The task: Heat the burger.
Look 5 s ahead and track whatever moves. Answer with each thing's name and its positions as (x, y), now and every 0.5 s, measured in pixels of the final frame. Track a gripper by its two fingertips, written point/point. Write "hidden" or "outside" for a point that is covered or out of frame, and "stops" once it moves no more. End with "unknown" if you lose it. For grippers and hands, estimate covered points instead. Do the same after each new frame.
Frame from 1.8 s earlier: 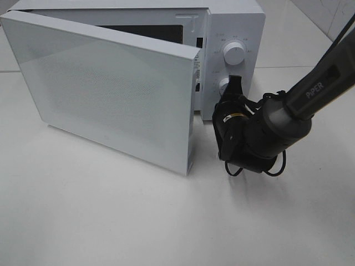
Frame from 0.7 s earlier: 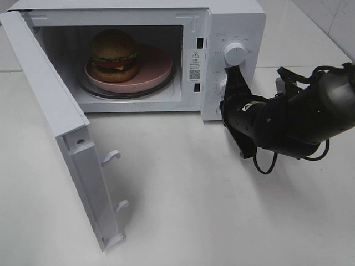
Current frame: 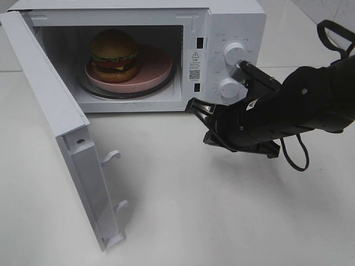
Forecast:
right gripper: (215, 117)/(220, 121) (232, 144)/(236, 142) (251, 139)/(249, 133) (256, 141)/(243, 119) (252, 140)/(240, 94) (220, 109)/(213, 61) (194, 105)/(189, 57) (169, 101)/(166, 53) (156, 101)/(153, 54) (145, 101)/(143, 56) (137, 91)/(136, 61)

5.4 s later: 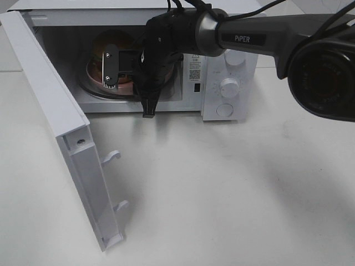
pink plate: (130, 70) (136, 71) (135, 74) (134, 76) (131, 80) (137, 88) (155, 100) (186, 114) (215, 130) (267, 136) (322, 127)
burger: (116, 57) (124, 57) (122, 58) (121, 60) (117, 64) (121, 71) (138, 85) (169, 95) (199, 106) (250, 107) (312, 96)
right gripper: (141, 83)/(140, 72) (145, 83)/(144, 76) (145, 86)/(144, 79) (150, 87)/(148, 80) (155, 90)/(153, 84) (168, 98)/(165, 91) (191, 111)/(188, 104) (232, 128)/(229, 120) (272, 150)/(268, 141) (326, 159)/(324, 150) (354, 153)/(354, 144)

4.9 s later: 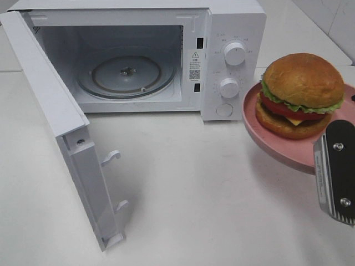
pink plate: (314, 128) (354, 122) (354, 152) (354, 178) (354, 189) stops
burger: (301, 96) (354, 99) hidden hidden hidden hidden hidden hidden hidden hidden hidden
right gripper: (354, 153)/(354, 144) outside outside outside (354, 211)/(351, 201) (339, 214)/(354, 191) (326, 212)/(351, 183) (339, 203)/(354, 175) outside outside outside

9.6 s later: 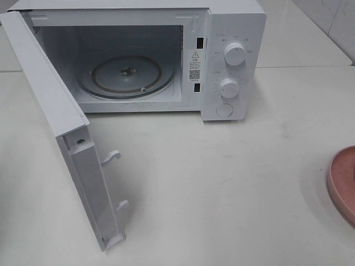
white microwave door: (64, 127) (64, 127) (64, 127) (67, 125) (96, 103) (110, 80) (110, 70) (109, 67) stops
left gripper: outside outside outside (28, 89)/(32, 92) (67, 83)/(72, 86) (119, 63)/(124, 65) (141, 41)/(146, 43) (165, 46)/(171, 48) (165, 48)/(171, 49) (169, 61)/(174, 63) (183, 105)/(190, 107)

